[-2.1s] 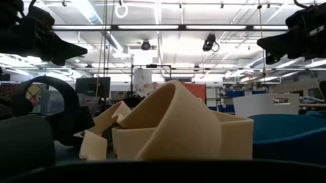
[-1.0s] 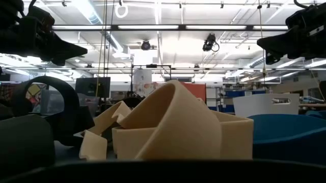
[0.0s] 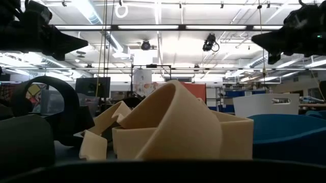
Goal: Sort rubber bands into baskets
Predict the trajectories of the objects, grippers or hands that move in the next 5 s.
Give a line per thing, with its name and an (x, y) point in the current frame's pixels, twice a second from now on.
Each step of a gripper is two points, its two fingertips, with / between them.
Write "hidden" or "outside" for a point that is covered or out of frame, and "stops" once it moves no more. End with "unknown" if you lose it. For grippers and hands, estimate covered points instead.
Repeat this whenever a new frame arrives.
tan rubber band: hidden hidden hidden hidden hidden hidden hidden hidden (134, 94) (108, 86) (86, 86)
robot's left gripper: (88, 44)/(88, 44) (92, 60)/(94, 58) (111, 67)/(115, 65) (135, 83)/(138, 83) (138, 107)/(140, 108) (137, 112)/(139, 113) (135, 113)/(137, 114) (133, 116)/(133, 116) (132, 94)/(132, 94) (106, 72)/(106, 72) (79, 75)/(80, 75)
robot's right gripper: (249, 42)/(249, 43) (241, 53)/(242, 56) (235, 63)/(238, 69) (233, 66)/(236, 72) (233, 65)/(235, 70) (232, 73)/(235, 77) (233, 75)/(233, 76) (231, 68)/(231, 68) stops

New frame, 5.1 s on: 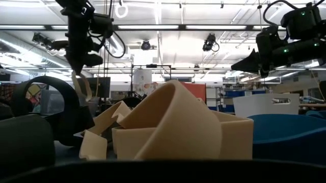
robot's left gripper: (77, 75)/(77, 75) (74, 75)/(78, 77) (99, 76)/(103, 77) (117, 91)/(120, 91) (123, 90)/(127, 90) (131, 97)/(134, 96) (133, 112)/(137, 113) (129, 118)/(131, 119) (139, 109)/(139, 109) (135, 105)/(136, 105) (133, 120)/(135, 120)
robot's right gripper: (231, 68)/(231, 69) (231, 68)/(231, 68) (231, 68)/(231, 68) (231, 67)/(231, 67) (231, 69)/(231, 69) (229, 74)/(229, 75) (229, 86)/(229, 86) (226, 85)/(227, 85) (225, 82)/(225, 82) (225, 84)/(226, 86) (224, 83)/(227, 88)

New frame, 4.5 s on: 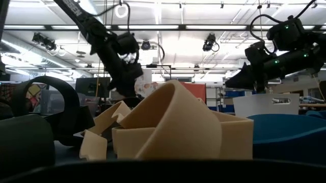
tan rubber band: hidden hidden hidden (109, 90) (85, 88) hidden hidden hidden hidden hidden hidden
robot's left gripper: (135, 105)/(136, 105) (133, 120)/(135, 120) (131, 102)/(131, 102) (110, 77)/(110, 77) (81, 75)/(81, 75) (69, 86)/(72, 87) (94, 83)/(98, 83) (120, 75)/(122, 74) (135, 80)/(137, 78) (151, 83)/(152, 81) (152, 88)/(153, 87)
robot's right gripper: (225, 84)/(226, 86) (224, 83)/(227, 88) (226, 85)/(226, 86) (221, 80)/(222, 82) (216, 75)/(218, 77) (212, 79)/(214, 81) (203, 103)/(205, 103) (203, 120)/(204, 119) (207, 114)/(207, 114) (198, 103)/(199, 102) (203, 119)/(205, 117)

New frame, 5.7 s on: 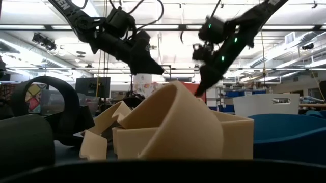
tan rubber band: hidden (176, 76) (182, 74) (173, 68) (174, 68) (149, 68) (111, 78) (90, 90) (90, 102) stops
robot's left gripper: (163, 73)/(165, 71) (170, 61)/(172, 58) (170, 59)/(172, 58) (176, 66)/(178, 66) (175, 65)/(175, 65) (148, 61)/(148, 61) (108, 75)/(108, 75) (86, 81)/(87, 82) (69, 87)/(77, 91) (84, 87)/(94, 89) (95, 86)/(103, 87)
robot's right gripper: (195, 92)/(195, 92) (186, 67)/(186, 67) (181, 60)/(181, 60) (178, 53)/(178, 53) (178, 55)/(179, 56) (197, 87)/(200, 88) (204, 95)/(207, 95) (201, 93)/(205, 94) (201, 95)/(205, 96) (197, 103)/(201, 103) (201, 111)/(206, 110)

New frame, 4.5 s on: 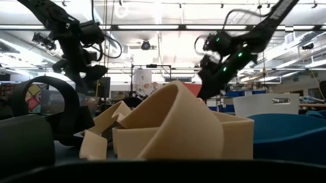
tan rubber band: hidden hidden hidden hidden hidden hidden (177, 82) (176, 78) (172, 72) (169, 68) (169, 68)
robot's left gripper: (84, 87)/(94, 89) (95, 86)/(103, 87) (102, 87)/(110, 88) (106, 87)/(113, 88) (108, 85)/(116, 85) (116, 83)/(123, 82) (147, 75)/(151, 71) (164, 70)/(168, 67) (165, 69)/(169, 66) stops
robot's right gripper: (197, 103)/(201, 103) (201, 111)/(206, 110) (204, 118)/(209, 117) (198, 114)/(203, 114) (198, 117)/(203, 117) (197, 118)/(198, 118) (174, 82)/(174, 82) (169, 63)/(169, 63) (164, 55)/(164, 55) (161, 49)/(161, 49) (161, 50)/(161, 50)

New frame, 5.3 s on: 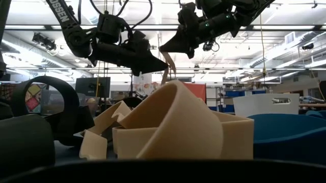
tan rubber band: (168, 68) (165, 68) (137, 69) (109, 70) (80, 72) (76, 76) (79, 81) (84, 85) hidden hidden hidden
robot's left gripper: (166, 69)/(169, 66) (167, 69)/(168, 68) (156, 70)/(156, 70) (115, 61)/(115, 61) (85, 65)/(85, 65) (76, 68)/(76, 68) (78, 70)/(82, 72) (77, 69)/(82, 70) (103, 69)/(107, 69) (137, 72)/(140, 71) (152, 68)/(154, 67)
robot's right gripper: (161, 49)/(161, 49) (161, 48)/(161, 48) (172, 66)/(174, 67) (192, 92)/(196, 92) (188, 109)/(192, 109) (183, 112)/(188, 112) (185, 115)/(187, 115) (183, 108)/(183, 108) (163, 67)/(163, 67) (153, 56)/(153, 56) (151, 54)/(151, 54)

